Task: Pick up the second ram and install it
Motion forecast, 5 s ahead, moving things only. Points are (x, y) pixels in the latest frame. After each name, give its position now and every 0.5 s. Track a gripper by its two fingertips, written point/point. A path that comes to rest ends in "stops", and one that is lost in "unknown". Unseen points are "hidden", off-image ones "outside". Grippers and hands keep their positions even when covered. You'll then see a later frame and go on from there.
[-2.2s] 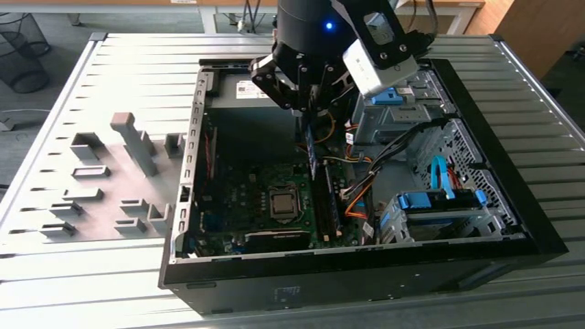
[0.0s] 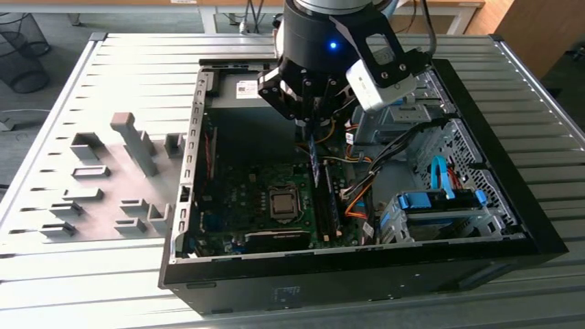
RAM stick: (314, 159) (315, 160) (315, 161) (315, 162) (315, 163) (315, 165) (315, 166) (316, 168) (316, 170) stops
gripper: (311, 144)/(309, 144) (313, 144)/(310, 145) (313, 145)/(310, 145) (313, 145)/(310, 146) (313, 147)/(310, 147) (313, 149)/(310, 149) (312, 150)/(310, 150) (313, 152)/(310, 152) (313, 154)/(311, 154) (314, 157)/(311, 157) (314, 159)/(312, 159)

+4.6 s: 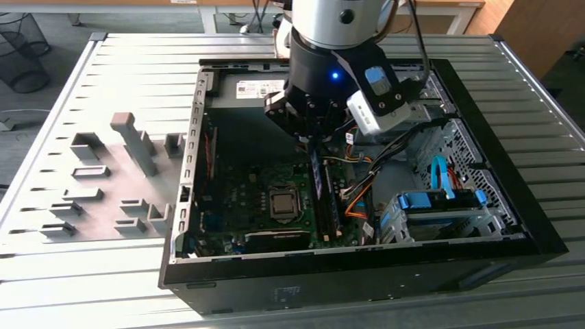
RAM stick: (316, 173) (318, 175) (318, 177) (318, 177) (318, 177) (320, 179) (322, 181) stops
gripper: (314, 157)/(311, 157) (315, 160)/(312, 160) (315, 161)/(313, 161) (315, 161)/(313, 162) (315, 161)/(313, 162) (316, 162)/(313, 162) (320, 165)/(317, 165) stops

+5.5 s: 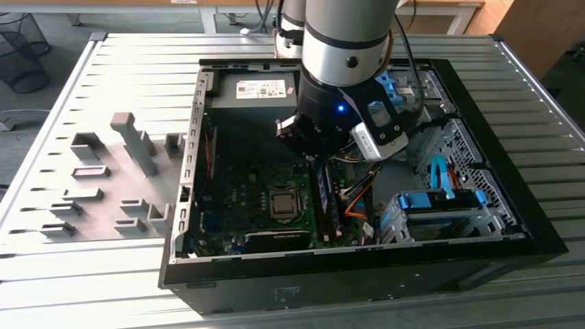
RAM stick: (322, 187) (321, 190) (321, 191) (321, 191) (321, 192) (321, 193) (321, 196) stops
gripper: (319, 173)/(317, 173) (318, 176)/(316, 176) (318, 177)/(316, 177) (318, 177)/(316, 177) (318, 177)/(316, 177) (318, 179)/(316, 179) (318, 182)/(316, 182) (319, 184)/(316, 184) stops

